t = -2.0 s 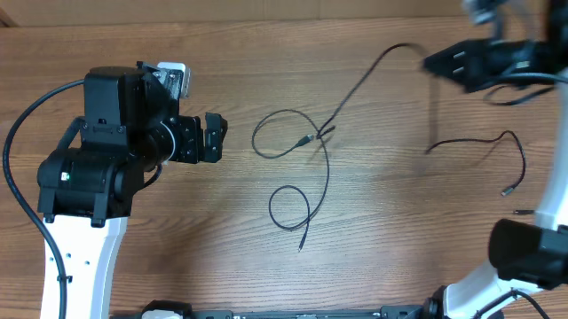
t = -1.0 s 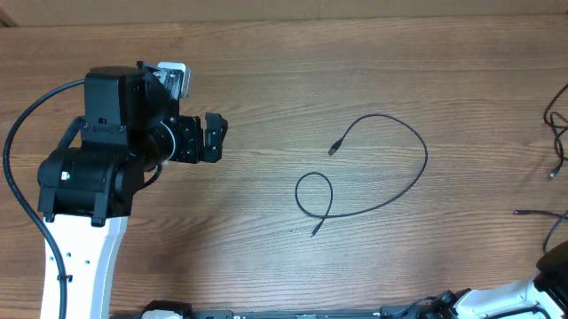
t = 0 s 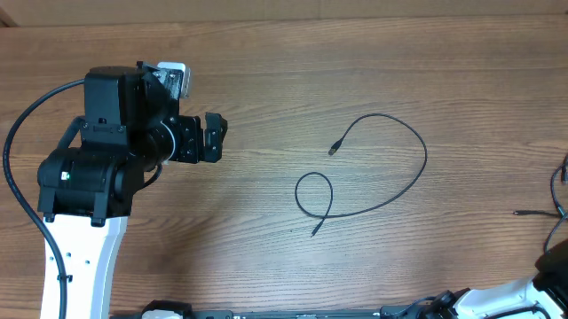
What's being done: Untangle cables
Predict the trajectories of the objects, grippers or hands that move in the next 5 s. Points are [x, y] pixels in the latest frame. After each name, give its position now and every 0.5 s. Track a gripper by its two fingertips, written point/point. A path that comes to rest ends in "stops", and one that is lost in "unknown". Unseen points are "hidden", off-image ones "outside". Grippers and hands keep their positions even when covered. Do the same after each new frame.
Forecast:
black looped USB cable: [366, 174] [366, 174] [366, 174] [364, 173] [357, 169] [381, 128] hidden [506, 126] [502, 136] [497, 149] [499, 165]
robot's right gripper: outside [488, 107]/[518, 141] [428, 153]/[451, 181] [402, 166]/[422, 188] [383, 177]/[384, 178] [415, 83]/[415, 83] outside outside outside outside [538, 75]/[564, 111]

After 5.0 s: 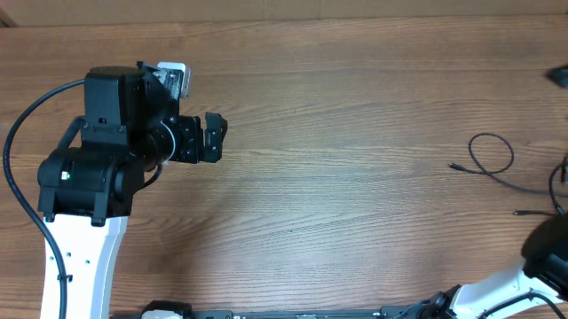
robot's left gripper: [174, 119]/[226, 125] [175, 119]/[226, 124] [175, 119]/[226, 124] [175, 119]/[226, 124] [166, 122]/[220, 129] [169, 132]/[222, 143] [183, 154]/[233, 173] [174, 178]/[222, 187] [164, 186]/[209, 187] stops
robot's right gripper: [538, 75]/[564, 111] [417, 86]/[459, 97] [388, 87]/[433, 89] stops

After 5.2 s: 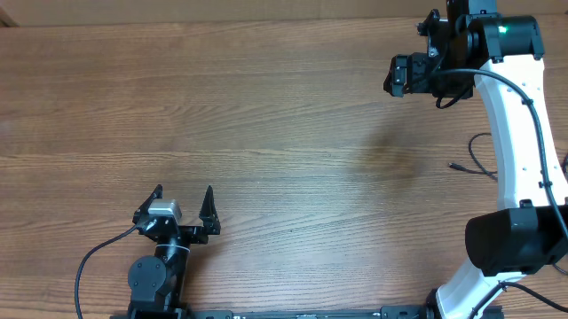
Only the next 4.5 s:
robot's right gripper: [388, 87]/[433, 89] [420, 6]/[478, 4] [422, 23]/[481, 14] [427, 92]/[490, 77] [415, 156]/[472, 142] [400, 170]/[448, 160] [397, 183]/[443, 174] stops

